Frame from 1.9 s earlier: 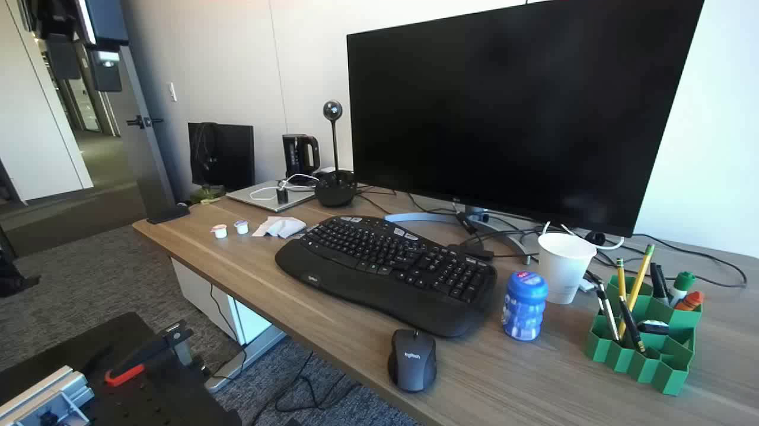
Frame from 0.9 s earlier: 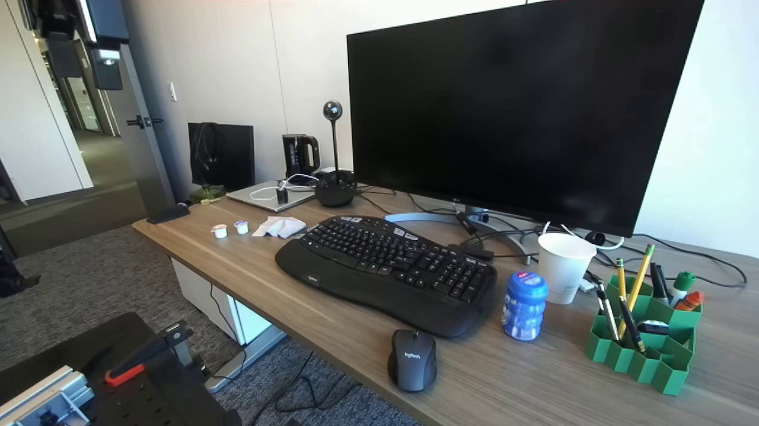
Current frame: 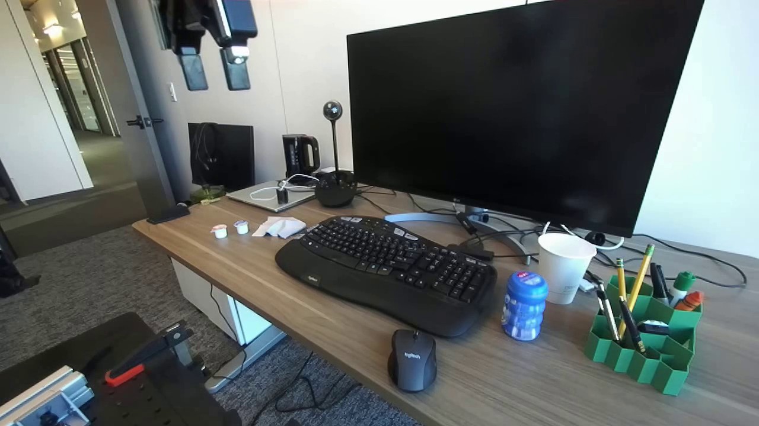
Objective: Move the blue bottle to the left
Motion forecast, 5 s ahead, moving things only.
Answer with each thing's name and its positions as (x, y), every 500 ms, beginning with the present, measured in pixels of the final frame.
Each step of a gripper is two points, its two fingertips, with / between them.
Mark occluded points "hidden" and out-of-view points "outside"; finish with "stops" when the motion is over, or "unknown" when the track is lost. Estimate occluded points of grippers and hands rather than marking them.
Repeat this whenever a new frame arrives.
gripper: (241, 89)/(202, 90) (326, 110)/(289, 108) (368, 115)/(339, 116) (372, 117)/(345, 117) (372, 117)/(346, 117) (396, 113)/(368, 113) (485, 100)/(445, 102) (529, 141)/(487, 134) (520, 151)/(465, 138) (569, 124)/(495, 119) (586, 103)/(509, 102)

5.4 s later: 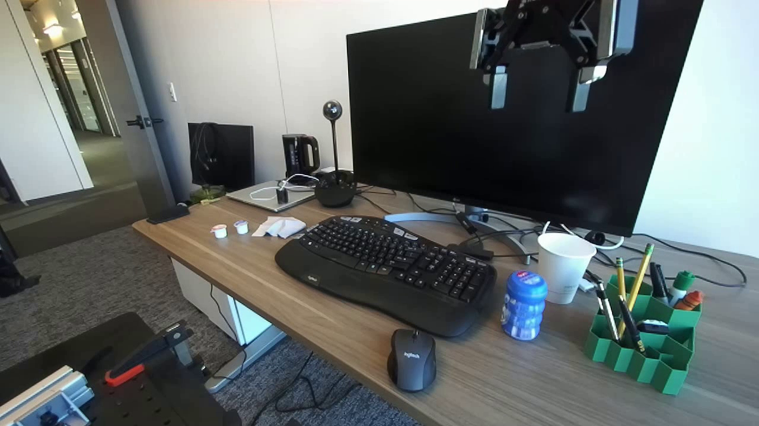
gripper: (574, 111)/(500, 110) (533, 155)/(466, 149) (582, 157)/(502, 150) (628, 174)/(540, 161) (634, 190)/(549, 172) (637, 197)/(551, 176) (637, 199)/(551, 178) (607, 212)/(530, 194) (614, 259)/(535, 235) (614, 286)/(532, 257) (613, 295)/(529, 265)

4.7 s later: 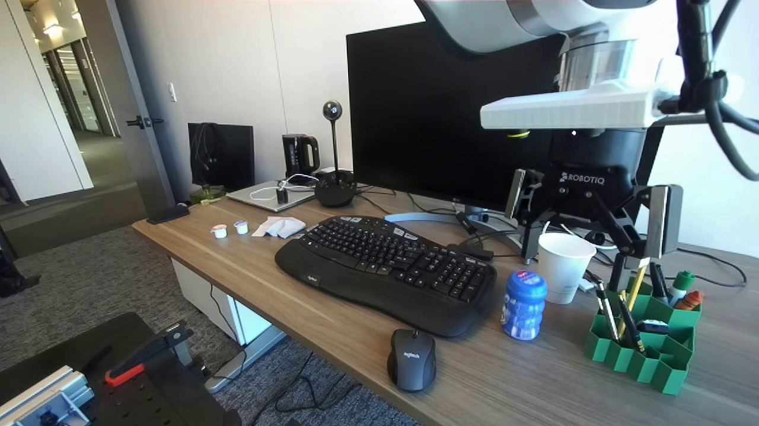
gripper: (615, 289)/(532, 260) (612, 295)/(529, 265) (606, 308)/(526, 275) (598, 324)/(519, 289) (595, 328)/(516, 294) (592, 330)/(511, 297) (593, 330)/(511, 297) (583, 324)/(505, 293) (564, 315)/(492, 286) (574, 314)/(504, 286) (571, 309)/(505, 284)

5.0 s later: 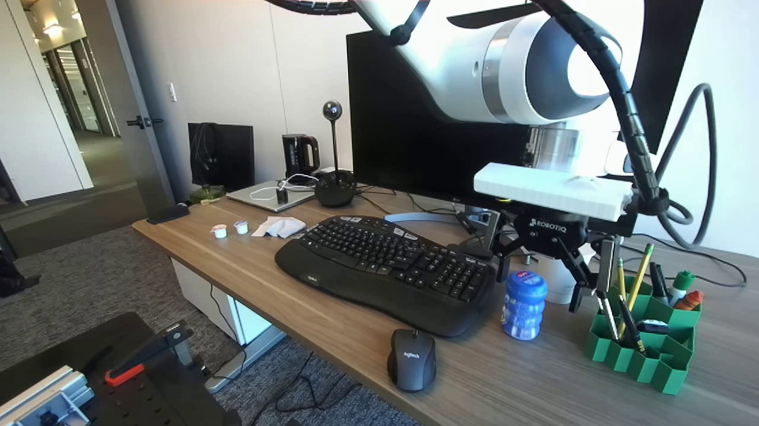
blue bottle: (523, 305) (523, 305) (523, 305) (529, 306) (534, 306) (534, 306) (534, 306) (533, 306) (535, 306) (547, 310) (539, 311)
gripper: (571, 309)/(505, 284) (562, 302)/(499, 279) (565, 301)/(503, 280) (555, 303)/(511, 289) (553, 301)/(516, 289) (563, 300)/(507, 282) (566, 296)/(506, 277) (557, 298)/(509, 282) (555, 298)/(517, 286) (577, 303)/(536, 289) (586, 306)/(539, 288)

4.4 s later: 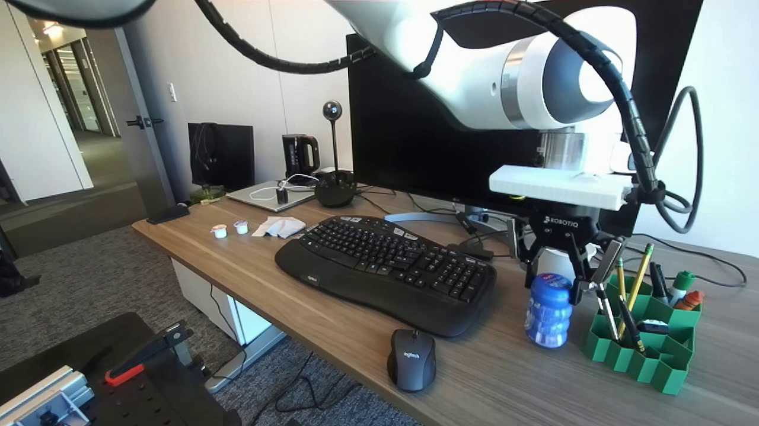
blue bottle: (549, 310) (541, 311) (532, 312) (514, 312) (477, 311) (442, 301) (408, 293) (389, 289) (366, 286) (341, 282) (323, 271)
gripper: (573, 302)/(532, 289) (586, 306)/(540, 289) (575, 307)/(527, 287) (545, 304)/(498, 284) (504, 303)/(460, 284) (467, 292)/(427, 277) (429, 283)/(392, 271) (415, 275)/(377, 264) (386, 275)/(350, 265) (359, 270)/(326, 263) (337, 257)/(307, 253)

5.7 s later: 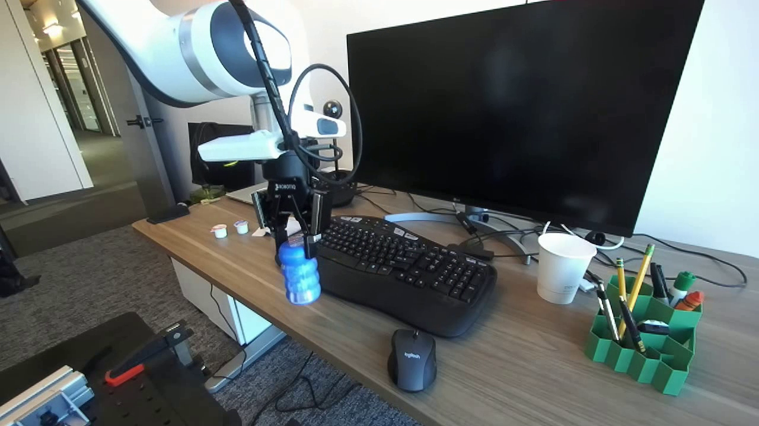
blue bottle: (299, 271) (280, 273) (273, 263) (270, 253) (273, 245) (257, 239) (240, 240) (243, 240) (263, 253) (283, 258) (292, 265)
gripper: (312, 256)/(286, 253) (293, 257)/(267, 254) (285, 248)/(261, 246) (277, 236)/(256, 235) (282, 229)/(261, 227) (268, 223)/(248, 221) (247, 223)/(227, 223) (255, 223)/(232, 222) (276, 237)/(250, 235) (297, 245)/(271, 242) (306, 252)/(281, 249)

